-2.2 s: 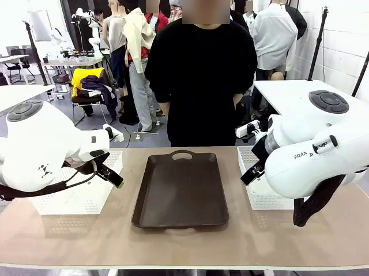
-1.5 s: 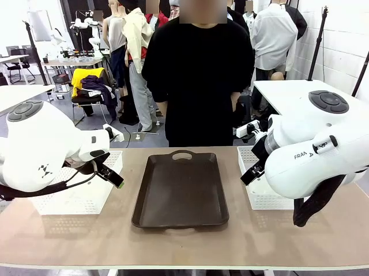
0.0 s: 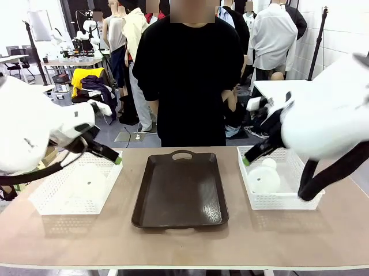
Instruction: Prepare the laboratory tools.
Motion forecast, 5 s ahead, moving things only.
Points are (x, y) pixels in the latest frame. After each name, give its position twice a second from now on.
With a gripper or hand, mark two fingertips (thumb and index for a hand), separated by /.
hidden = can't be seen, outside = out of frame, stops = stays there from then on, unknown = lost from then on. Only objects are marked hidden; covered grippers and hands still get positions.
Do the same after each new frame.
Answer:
hand on the left: outside outside outside outside (174, 146)/(172, 151) (176, 145)/(175, 151) (171, 145)/(169, 151) (165, 145)/(163, 151) stops
hand on the right: outside outside outside outside (273, 126)/(280, 125) (253, 122)/(263, 136) (246, 122)/(257, 140) (243, 121)/(254, 139) (243, 117)/(254, 134) (246, 117)/(257, 135) (246, 118)/(258, 135)
robot's left gripper: (119, 165)/(101, 157) (98, 136)/(89, 142) (91, 130)/(91, 147) (92, 136)/(93, 155) (91, 132)/(95, 152) stops
robot's right gripper: (266, 155)/(245, 165) (291, 139)/(280, 133) (295, 143)/(296, 122) (289, 148)/(291, 127) (290, 149)/(294, 127) (293, 150)/(296, 128) (292, 150)/(295, 128) (292, 150)/(295, 128) (290, 133)/(285, 108) (284, 129)/(265, 110) (300, 155)/(276, 142)

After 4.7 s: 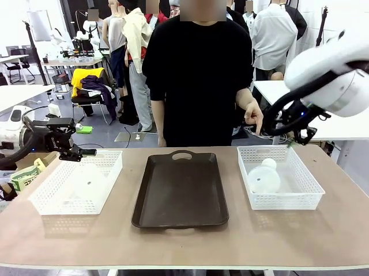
hand on the right: (246, 117)/(257, 135) (246, 118)/(258, 135) (244, 118)/(256, 136) (243, 118)/(252, 134) (238, 124)/(238, 132) (235, 144)/(239, 149) (233, 144)/(237, 150) (235, 144)/(239, 150) (237, 144)/(241, 150) stops
robot's right gripper: (288, 147)/(266, 130) (298, 152)/(273, 139) (298, 152)/(274, 139) (297, 159)/(273, 150) (284, 163)/(262, 155) (282, 168)/(260, 160) (279, 171)/(257, 163) (277, 173)/(260, 167) (278, 173)/(263, 168) stops

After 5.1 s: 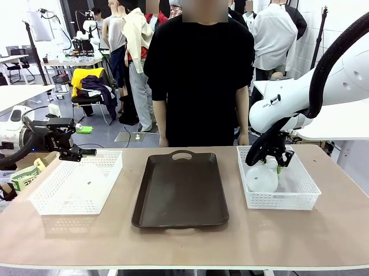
translucent plastic conical flask: (263, 176) (263, 176) (263, 172) (264, 165) (266, 158) (258, 160) (254, 163) (245, 159) (230, 158) (193, 167) (186, 173)
hand on the left: (168, 145)/(165, 151) (170, 145)/(168, 151) (174, 144)/(171, 150) (180, 143)/(177, 148) (186, 142)/(183, 146) (180, 133)/(172, 142) (177, 135)/(167, 148) (176, 133)/(165, 145) (171, 130)/(159, 139) (157, 120)/(142, 116) (151, 109)/(137, 87)
robot's right gripper: (278, 173)/(263, 168) (278, 173)/(263, 168) (279, 167)/(264, 162) (286, 159)/(269, 154) (281, 149)/(263, 143) (265, 146)/(247, 142) (263, 148)/(244, 145) (263, 148)/(245, 144) (235, 139)/(217, 136) (196, 151)/(179, 149) (190, 158)/(174, 157)

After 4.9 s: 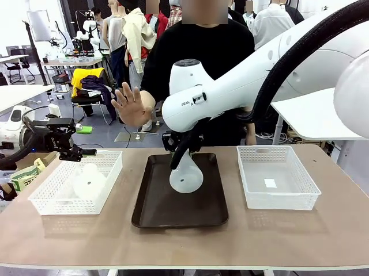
translucent plastic conical flask: (186, 172) (186, 173) (186, 173) (186, 173) (186, 173) (186, 173) (186, 173) (186, 172) (185, 167) (185, 158) (185, 151)
hand on the left: (150, 109)/(137, 88) (153, 107)/(138, 86) (152, 110)/(140, 85) (149, 108)/(138, 129) (149, 128)/(126, 135) (146, 136)/(120, 138) (135, 131)/(151, 142) (139, 134)/(137, 150) (132, 129)/(149, 135) (149, 137)/(155, 142) (162, 144)/(158, 149)
hand on the right: (246, 144)/(250, 150) (243, 144)/(247, 150) (241, 144)/(245, 150) (240, 144)/(244, 150) (241, 144)/(245, 150) (246, 144)/(250, 150) (249, 144)/(253, 150) (246, 144)/(250, 150) (242, 144)/(246, 150) (239, 145)/(243, 150) (235, 145)/(239, 151)
robot's right gripper: (190, 158)/(174, 157) (189, 158)/(173, 157) (190, 158)/(174, 157) (189, 158)/(174, 157) (189, 158)/(174, 157) (189, 158)/(174, 157) (189, 158)/(174, 157) (189, 158)/(174, 157) (186, 150)/(170, 150) (183, 133)/(167, 134) (172, 131)/(159, 131)

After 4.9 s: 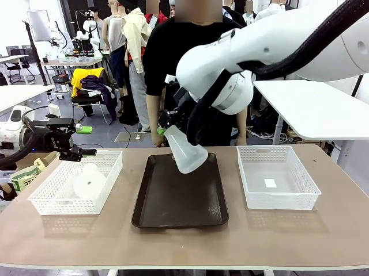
translucent plastic conical flask: (185, 151) (185, 151) (179, 149) (177, 150) (176, 151) (175, 152) (176, 153) (178, 155) stops
hand on the left: (163, 144)/(160, 148) (155, 145)/(152, 151) (154, 146)/(150, 152) (157, 146)/(153, 152) (159, 146)/(155, 152) (161, 146)/(157, 151) (163, 145)/(159, 151) (164, 145)/(160, 151) (162, 144)/(158, 149) (164, 144)/(160, 148) (162, 139)/(157, 143)
hand on the right: (236, 145)/(240, 151) (229, 145)/(233, 151) (224, 145)/(228, 151) (225, 145)/(229, 151) outside outside outside outside outside outside outside
robot's right gripper: (173, 131)/(159, 132) (171, 132)/(159, 132) (163, 128)/(155, 129) (160, 129)/(157, 135) (159, 129)/(155, 136) (162, 129)/(157, 134) (168, 131)/(163, 136) (170, 133)/(166, 138) (174, 135)/(168, 140) (177, 134)/(170, 141) (177, 133)/(170, 141)

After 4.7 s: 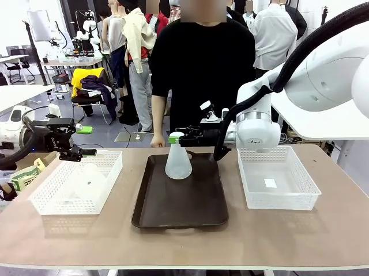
hand on the left: (165, 144)/(161, 148) (160, 137)/(155, 140) (154, 129)/(148, 132) (139, 127)/(127, 134) (117, 128)/(96, 141) (119, 129)/(99, 141) (117, 131)/(98, 144) (116, 131)/(98, 144) (117, 131)/(99, 145) (118, 130)/(101, 144) (121, 131)/(104, 145)
hand on the right: outside outside outside outside outside (241, 144)/(245, 150) (237, 144)/(241, 150) (233, 144)/(237, 150) stops
robot's left gripper: (92, 132)/(96, 152) (92, 132)/(96, 152) (92, 132)/(96, 152) (92, 132)/(96, 152) (92, 132)/(96, 152) (92, 132)/(96, 152) (92, 132)/(96, 152) (92, 132)/(96, 152) (88, 127)/(90, 145) (82, 109)/(70, 121) (86, 132)/(66, 142)
robot's right gripper: (176, 132)/(169, 140) (177, 134)/(170, 141) (177, 134)/(170, 141) (177, 134)/(170, 141) (190, 127)/(182, 135) (225, 125)/(213, 136) (264, 119)/(247, 128) (263, 124)/(246, 132) (266, 121)/(248, 129) stops

